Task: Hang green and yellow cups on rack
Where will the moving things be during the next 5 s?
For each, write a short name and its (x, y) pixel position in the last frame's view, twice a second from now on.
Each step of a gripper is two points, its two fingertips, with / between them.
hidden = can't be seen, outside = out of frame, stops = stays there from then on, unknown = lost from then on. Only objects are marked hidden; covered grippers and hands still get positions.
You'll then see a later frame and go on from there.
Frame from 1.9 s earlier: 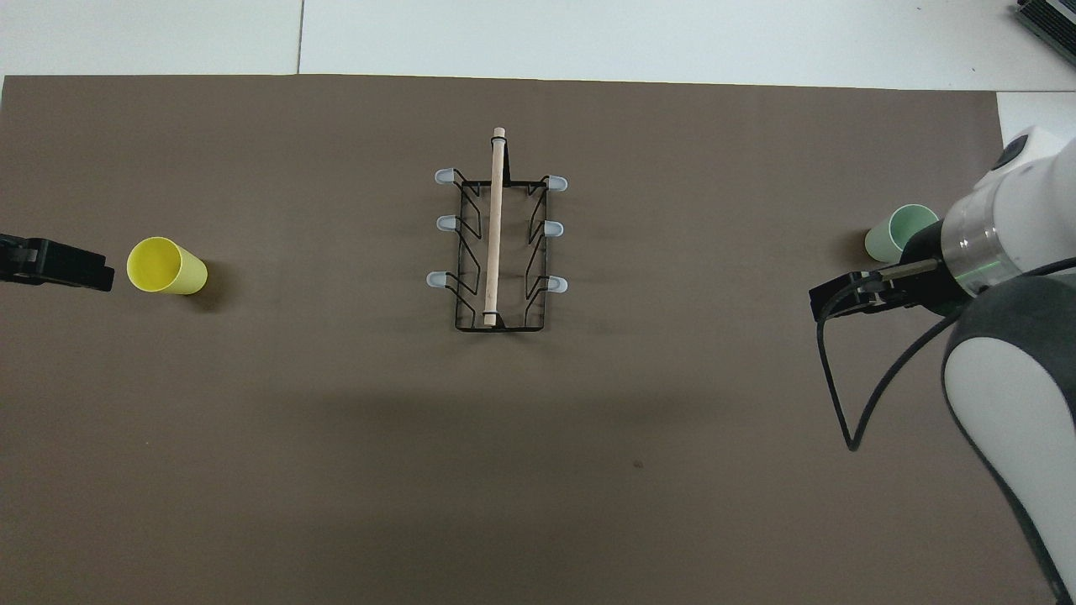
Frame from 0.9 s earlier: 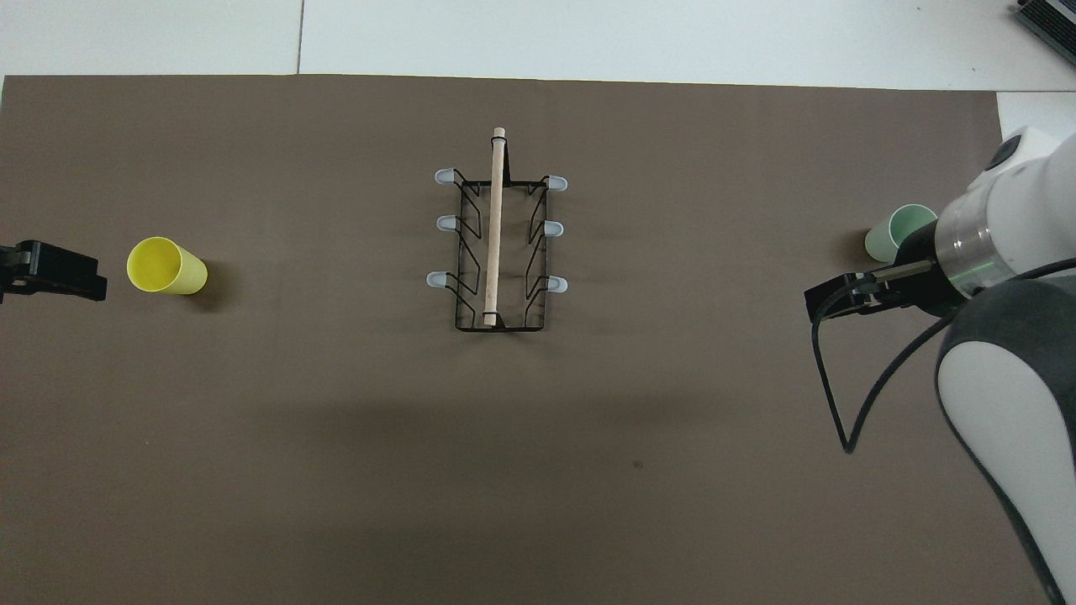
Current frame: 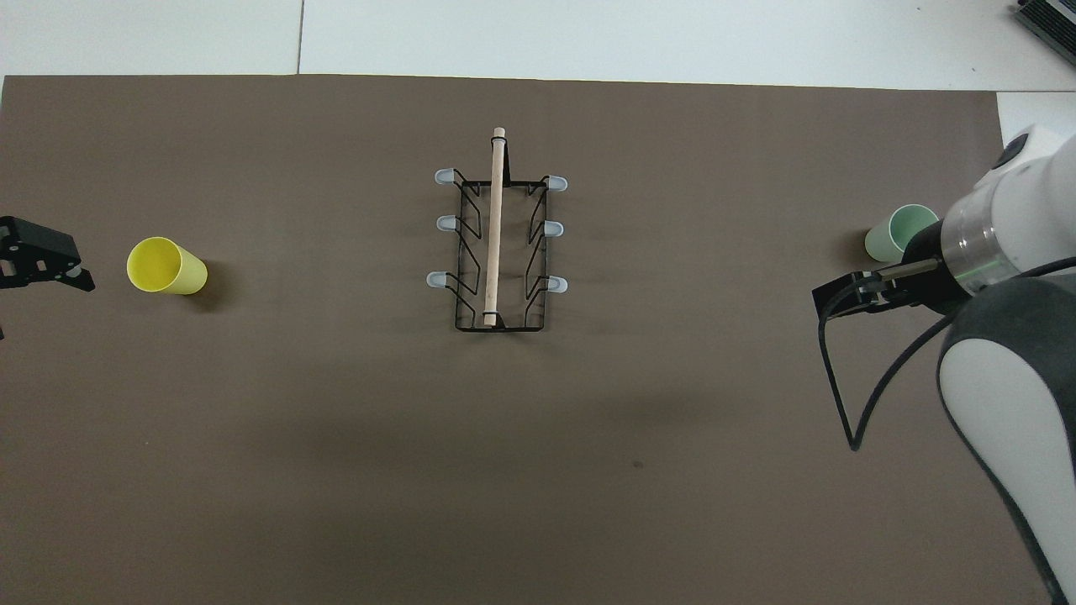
yellow cup: (166, 266) (166, 266) (166, 266) (166, 266) (166, 266) (166, 266) (166, 266) (170, 253) (172, 223) (175, 195) (192, 181)
robot's left gripper: (82, 282)/outside (95, 232)/(52, 302) (91, 206)/(85, 276) (79, 212)/(86, 274) (110, 258)/(124, 312) (131, 268)/(157, 317) (149, 248)/(183, 292) (170, 242)/(205, 285) (194, 231)/(219, 261) (162, 175)/(189, 213) (164, 149)/(178, 196)
robot's right gripper: (909, 296)/(825, 310) (950, 286)/(863, 303) (961, 251)/(885, 290) (920, 225)/(871, 281) (916, 204)/(915, 272) (832, 216)/(855, 276) (782, 224)/(820, 269) (794, 227)/(832, 272) (805, 223)/(845, 267) (855, 204)/(887, 254) (884, 210)/(913, 261)

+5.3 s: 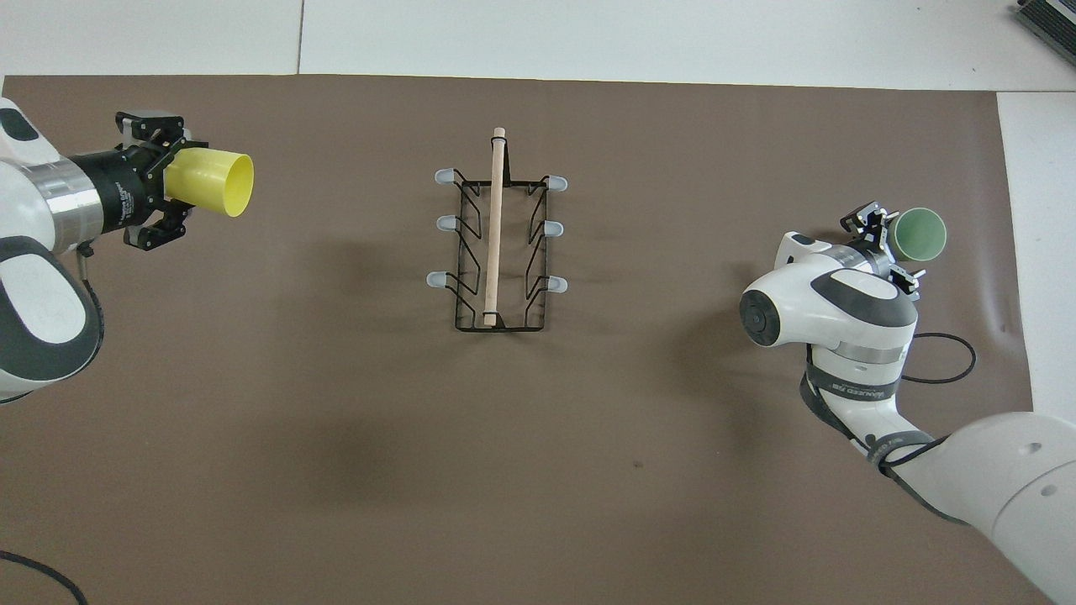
yellow cup: (210, 180) (319, 216) (395, 258) (429, 274) (443, 277) (452, 287) stops
green cup: (910, 237) (921, 247) (917, 245) (888, 250) (903, 269) (906, 259) (838, 233) (711, 245) (624, 263) (582, 279) (570, 287)
robot's left gripper: (201, 142)/(202, 191) (328, 176)/(301, 213) (395, 215)/(357, 243) (431, 235)/(393, 260) (447, 234)/(396, 265) (441, 233)/(382, 265) (409, 209)/(344, 236) (345, 177)/(272, 199) (201, 204)/(117, 199) (117, 253)/(33, 234) (99, 264)/(10, 241)
robot's right gripper: (896, 214)/(920, 268) (913, 221)/(932, 263) (909, 221)/(922, 262) (900, 228)/(901, 276) (907, 250)/(895, 302) (899, 232)/(888, 289) (811, 195)/(799, 258) (698, 217)/(684, 275) (602, 235)/(578, 290) (574, 252)/(551, 301) (567, 261)/(545, 307)

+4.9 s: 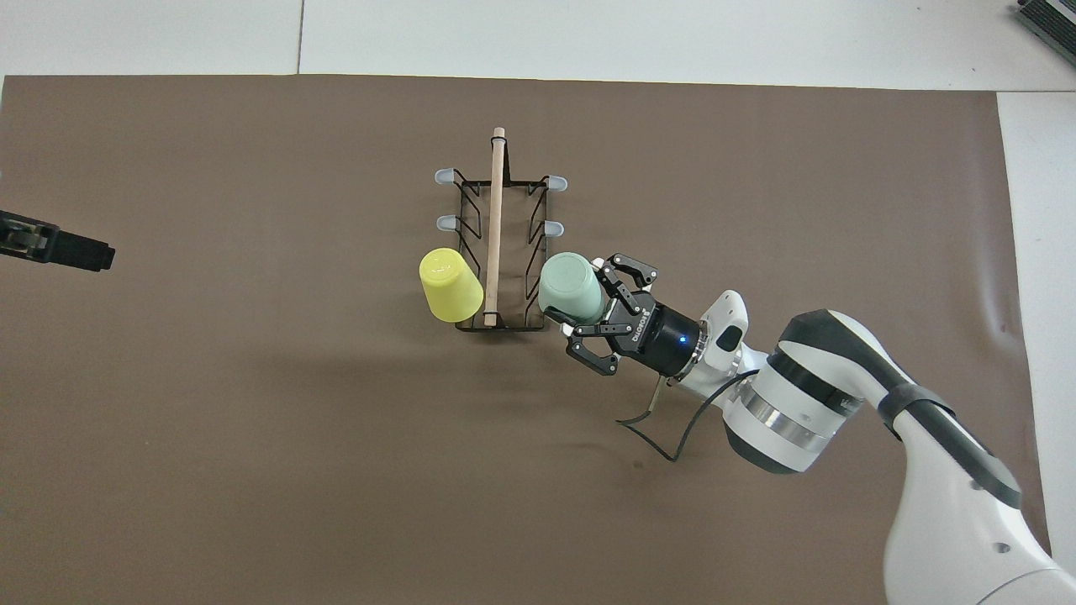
green cup: (572, 287) (567, 286) (558, 284) (558, 289) (550, 285) (551, 294) stops
robot's left gripper: (102, 257)/(15, 235) (92, 285)/(2, 260) (108, 288)/(17, 267) (109, 283)/(17, 261) (107, 284)/(16, 261) (99, 286)/(8, 263) (96, 272)/(3, 249) (97, 273)/(5, 250) (97, 280)/(5, 261) stops
robot's right gripper: (567, 261)/(545, 307) (564, 258)/(541, 303) (557, 258)/(534, 301) (556, 261)/(534, 303) (557, 265)/(533, 307) (580, 275)/(555, 331) (651, 270)/(635, 327) (699, 235)/(688, 298) (740, 231)/(735, 296) (787, 247)/(769, 315) (817, 267)/(787, 328)

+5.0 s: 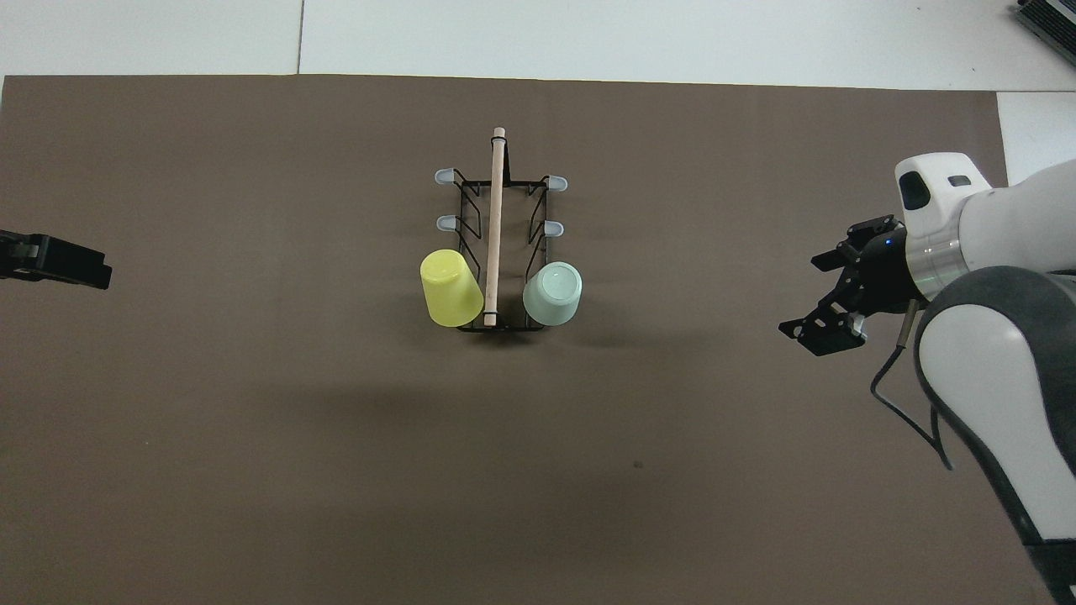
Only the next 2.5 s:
robot's right gripper: (816, 267)/(786, 328) (835, 266)/(801, 325) (866, 269)/(819, 317) (875, 293)/(808, 320) (865, 302)/(795, 323) (866, 301)/(795, 321)

